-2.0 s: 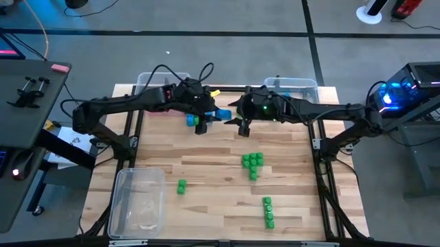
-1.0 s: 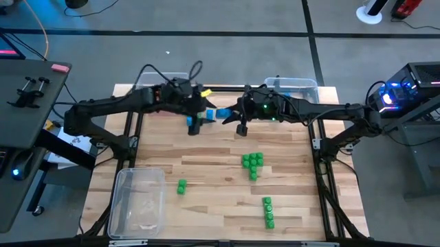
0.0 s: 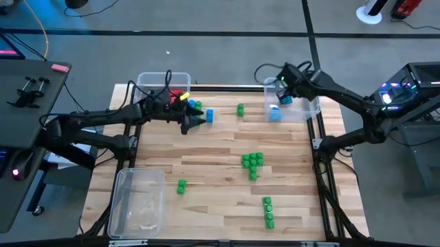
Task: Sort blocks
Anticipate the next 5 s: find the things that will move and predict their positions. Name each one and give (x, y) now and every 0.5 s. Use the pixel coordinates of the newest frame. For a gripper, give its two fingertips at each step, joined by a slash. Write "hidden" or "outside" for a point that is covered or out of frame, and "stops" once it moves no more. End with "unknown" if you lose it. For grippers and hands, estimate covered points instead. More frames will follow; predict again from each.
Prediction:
rounded blue block: (285, 98) (291, 100) (294, 101) hidden hidden hidden hidden hidden hidden hidden hidden
robot's left gripper: (204, 114)/(206, 121) (205, 110)/(207, 118) (208, 96)/(209, 108) (211, 96)/(213, 110) (223, 106)/(223, 107) (232, 108)/(232, 108) (231, 103)/(231, 103) (230, 96)/(230, 96) (229, 98)/(229, 98) (221, 96)/(221, 96) (231, 107)/(231, 107)
robot's right gripper: (295, 89)/(295, 88) (294, 87)/(302, 84) (250, 93)/(251, 86) (233, 89)/(234, 86) (231, 90)/(232, 85) (230, 93)/(230, 89) (229, 94)/(230, 91) (227, 101)/(227, 98) (228, 96)/(228, 92) (228, 92)/(229, 89) (223, 97)/(223, 94)

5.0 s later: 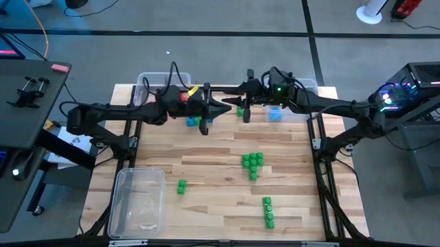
small blue block: (210, 116) (210, 116) (210, 116) (210, 116) (210, 116) (210, 116) (210, 116) (210, 116) (211, 116) (214, 113) (223, 106)
robot's left gripper: (231, 107)/(231, 107) (231, 101)/(231, 101) (217, 91)/(217, 91) (196, 113)/(196, 113) (211, 111)/(212, 112) (208, 107)/(213, 111) (207, 109)/(215, 113) (207, 111)/(215, 116) (207, 112)/(215, 116) (209, 117)/(215, 121) (219, 109)/(221, 112)
robot's right gripper: (223, 97)/(223, 94) (220, 105)/(220, 102) (223, 93)/(223, 90) (227, 83)/(229, 80) (235, 80)/(236, 77) (242, 80)/(243, 77) (243, 82)/(244, 80) (244, 85)/(245, 82) (244, 86)/(246, 83) (244, 86)/(246, 84) (242, 90)/(243, 88)

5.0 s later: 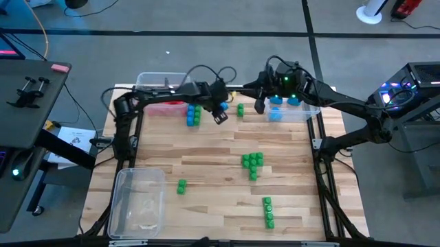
small blue block: (223, 106) (227, 109) (229, 110) (234, 108) (239, 104) (244, 100) (257, 101) (272, 103) (281, 104) stops
robot's left gripper: (219, 109)/(221, 112) (225, 105)/(225, 110) (227, 107)/(227, 112) (230, 110)/(229, 115) (229, 109)/(229, 119) (203, 104)/(204, 112) (201, 114)/(203, 119) (202, 113)/(204, 119) (200, 98)/(201, 102) (192, 119)/(192, 119) (188, 116)/(188, 116)
robot's right gripper: (242, 90)/(243, 88) (235, 101)/(235, 97) (233, 113)/(233, 104) (229, 118)/(229, 108) (229, 111)/(229, 110) (238, 102)/(238, 102) (286, 85)/(286, 85) (288, 88)/(295, 85) (274, 82)/(282, 81) (263, 81)/(270, 79) (263, 81)/(270, 79)

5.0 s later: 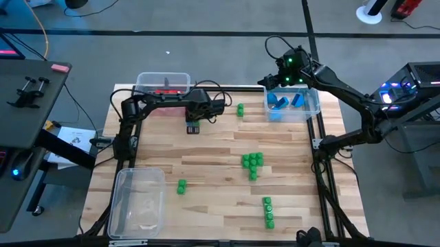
long blue block: (190, 114) (190, 114) (196, 124) (202, 137) (209, 150) stops
robot's left gripper: (188, 116)/(188, 116) (188, 116)/(188, 116) (185, 134)/(185, 134) (194, 155)/(194, 155) (205, 145)/(205, 145) (222, 135)/(222, 135) (219, 137)/(219, 137) (214, 134)/(214, 134) (200, 138)/(200, 138) (203, 131)/(203, 131) (212, 137)/(212, 137)

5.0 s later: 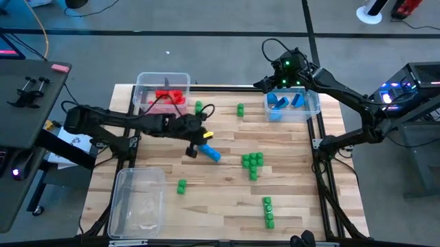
long blue block: (208, 151) (208, 151) (208, 151) (209, 152) (216, 138) (243, 106) (268, 89) (281, 96) (291, 109) (289, 113) (287, 115)
robot's left gripper: (212, 137)/(212, 137) (211, 135)/(210, 139) (210, 144)/(207, 153) (205, 143)/(201, 151) (205, 143)/(204, 147) (236, 102)/(237, 106) (267, 88)/(269, 92) (273, 89)/(278, 98) (261, 85)/(264, 96) (242, 114)/(242, 123) (219, 135)/(223, 144)
robot's right gripper: (258, 83)/(265, 81) (258, 83)/(265, 81) (258, 83)/(265, 81) (258, 83)/(265, 81) (258, 83)/(264, 81) (268, 73)/(273, 69) (270, 72)/(275, 69) (268, 76)/(273, 72) (268, 77)/(272, 72) (266, 81)/(270, 75) (246, 108)/(248, 101)

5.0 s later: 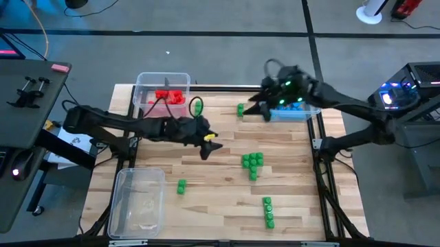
small green block: (181, 187) (181, 187) (181, 187) (182, 187) (183, 188) (184, 189) (187, 190) (203, 170) (214, 138) (189, 151) (166, 173)
robot's left gripper: (219, 135)/(223, 144) (191, 141)/(198, 150) (176, 162)/(180, 174) (177, 172)/(187, 180) (180, 181)/(189, 188) (181, 183)/(191, 190) (181, 185)/(188, 191) (204, 171)/(207, 173) (222, 118)/(224, 120) (194, 148)/(195, 152) (148, 175)/(151, 178)
robot's right gripper: (246, 108)/(248, 101) (230, 138)/(231, 131) (237, 158)/(239, 149) (247, 164)/(247, 154) (247, 165)/(247, 154) (248, 165)/(248, 154) (248, 165)/(248, 154) (245, 162)/(245, 151) (252, 114)/(254, 102) (239, 119)/(242, 109) (229, 152)/(229, 140)

